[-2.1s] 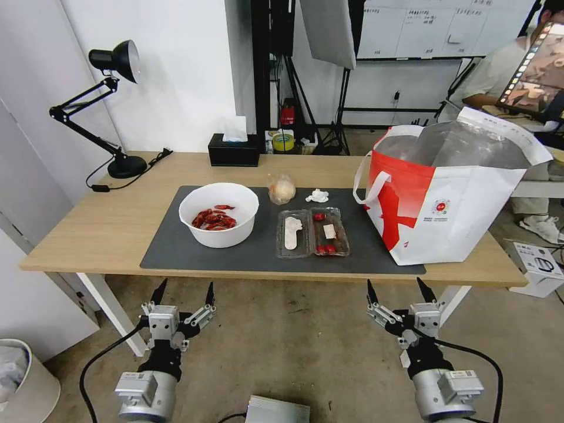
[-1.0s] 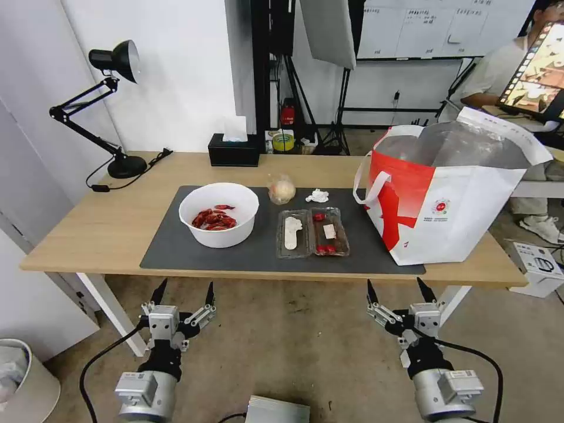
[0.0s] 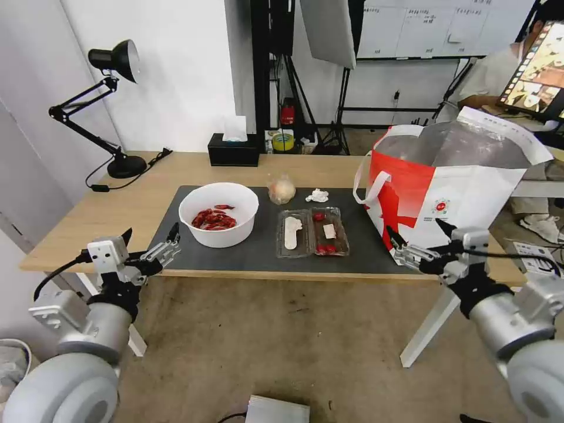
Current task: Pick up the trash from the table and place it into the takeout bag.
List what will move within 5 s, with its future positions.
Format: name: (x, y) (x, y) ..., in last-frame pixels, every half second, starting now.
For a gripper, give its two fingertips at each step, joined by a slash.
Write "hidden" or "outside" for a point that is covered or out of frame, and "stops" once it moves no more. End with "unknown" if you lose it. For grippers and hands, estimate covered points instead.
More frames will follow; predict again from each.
clear plastic clamshell container: (313, 233) (313, 233) (313, 233) (313, 233) (313, 233) (313, 233) (313, 233) (313, 233) (314, 232) (317, 228) (323, 226)
robot's left gripper: (129, 232)/(178, 224) (164, 247)/(206, 237) (212, 256)/(250, 247) (249, 265)/(283, 254) (275, 274)/(304, 256) (286, 271)/(311, 248) (298, 265)/(323, 240) (300, 262)/(325, 238) (295, 258)/(319, 233) (291, 243)/(312, 216) (295, 225)/(316, 198)
robot's right gripper: (436, 222)/(388, 229) (433, 225)/(387, 236) (435, 230)/(389, 241) (445, 238)/(401, 244) (449, 248)/(405, 250) (451, 253)/(406, 255) (452, 255)/(407, 257) (453, 257)/(408, 258) (450, 261)/(405, 262) (447, 263)/(402, 264) (445, 256)/(401, 258)

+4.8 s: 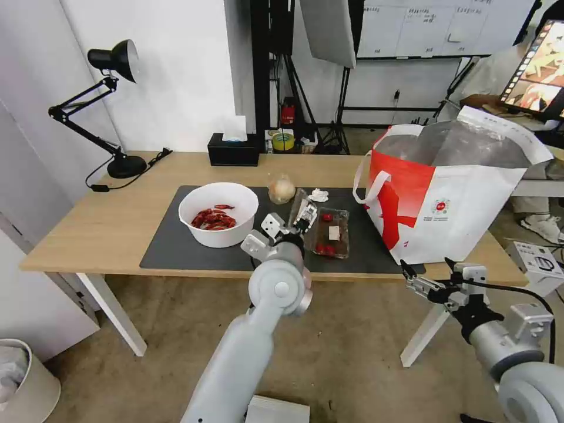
clear plastic clamshell container: (320, 226) (328, 226) (331, 230) stops
robot's left gripper: (291, 230)/(312, 203) (302, 223)/(325, 196) (318, 229)/(344, 204) (302, 219)/(335, 206) (318, 205)/(334, 214) (334, 224)/(334, 224) (335, 233)/(335, 234) (332, 234)/(332, 234) (331, 238)/(331, 238) (332, 241)/(332, 241) (329, 245)/(329, 245)
robot's right gripper: (447, 261)/(402, 263) (456, 245)/(408, 249) (466, 246)/(416, 248) (466, 252)/(416, 252) (464, 249)/(416, 248) (458, 251)/(413, 249) (423, 251)/(398, 236) (410, 240)/(398, 217) (392, 245)/(381, 220) (377, 238)/(364, 213) (358, 233)/(343, 210)

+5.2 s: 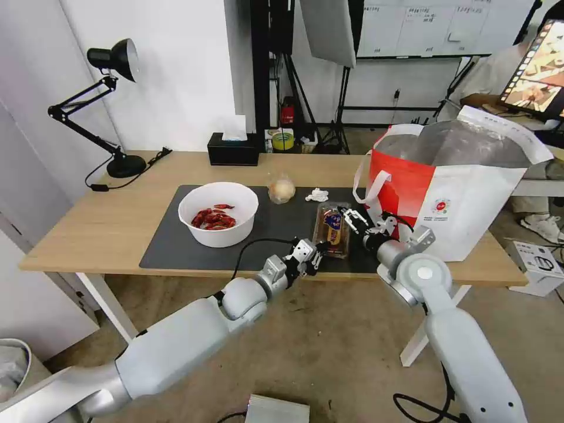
clear plastic clamshell container: (331, 230) (331, 231) (331, 231) (331, 231) (331, 231) (331, 231) (327, 231) (324, 230) (322, 226) (318, 224) (310, 203)
robot's left gripper: (329, 244)/(330, 244) (329, 237)/(329, 238) (329, 239)/(329, 239) (328, 242)/(328, 242) (328, 242)/(329, 242) (329, 241)/(329, 241) (330, 240)/(330, 240) (327, 241)/(328, 241) (303, 236)/(303, 236) (274, 243)/(274, 243) (254, 250)/(255, 251)
robot's right gripper: (355, 231)/(339, 209) (347, 234)/(330, 212) (342, 234)/(324, 213) (342, 233)/(323, 212) (343, 229)/(324, 209) (342, 229)/(320, 209) (337, 230)/(323, 219) (333, 227)/(331, 226) (332, 220)/(332, 220) (327, 216)/(327, 216) (319, 203)/(319, 203)

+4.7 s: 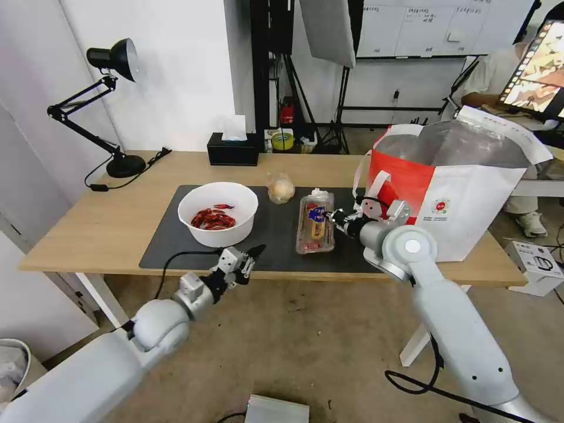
clear plastic clamshell container: (316, 224) (307, 189) (346, 124) (433, 92) (463, 116) (466, 124) (456, 127) (442, 142) (426, 160) hidden hidden
robot's left gripper: (266, 246)/(266, 246) (241, 242)/(248, 248) (231, 232)/(254, 256) (230, 229)/(258, 260) (233, 230)/(261, 260) (234, 230)/(262, 260) (234, 230)/(263, 260) (235, 230)/(263, 260) (234, 230)/(262, 260) (234, 228)/(262, 257) (230, 223)/(259, 251)
robot's right gripper: (325, 215)/(325, 215) (315, 180)/(315, 180) (352, 110)/(352, 110) (440, 75)/(439, 75) (493, 97)/(493, 97) (486, 120)/(485, 120) (477, 108)/(477, 108) (460, 126)/(460, 126) (459, 141)/(450, 133) (454, 127)/(430, 114) (405, 174)/(371, 187)

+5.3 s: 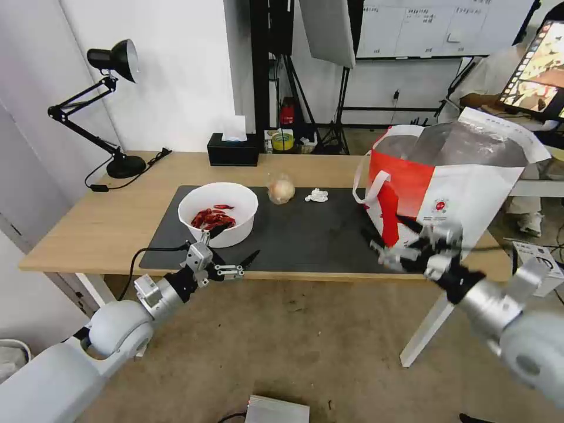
robot's left gripper: (230, 224)/(259, 252) (226, 228)/(254, 258) (222, 235)/(251, 264) (219, 235)/(249, 263) (219, 231)/(249, 258) (221, 233)/(250, 260) (220, 236)/(249, 262) (217, 235)/(247, 260) (216, 235)/(246, 260) (214, 239)/(244, 263) (216, 240)/(245, 264)
robot's right gripper: (396, 211)/(363, 227) (408, 257)/(370, 269) (413, 256)/(373, 265) (400, 249)/(364, 253) (372, 230)/(337, 232) (372, 218)/(336, 219) (369, 213)/(334, 212) (363, 204)/(328, 201) (352, 199)/(318, 195) (346, 199)/(314, 195) (348, 192)/(317, 189)

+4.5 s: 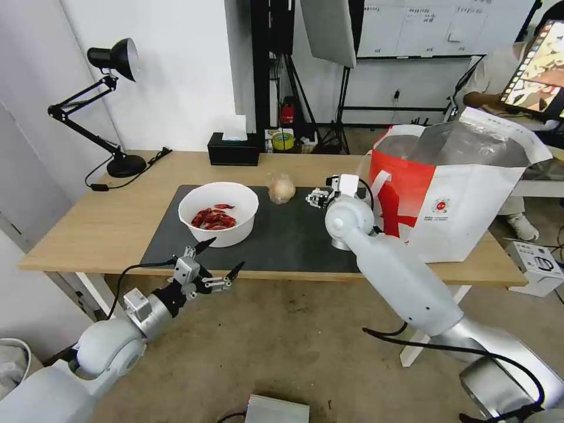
robot's right gripper: (346, 199)/(314, 195) (348, 192)/(317, 189) (339, 190)/(309, 187) (338, 191)/(309, 188) (342, 190)/(312, 188) (334, 187)/(305, 187) (331, 188)/(302, 189) (334, 190)/(305, 190) (334, 191)/(305, 192) (328, 194)/(312, 194) (321, 192)/(321, 192)

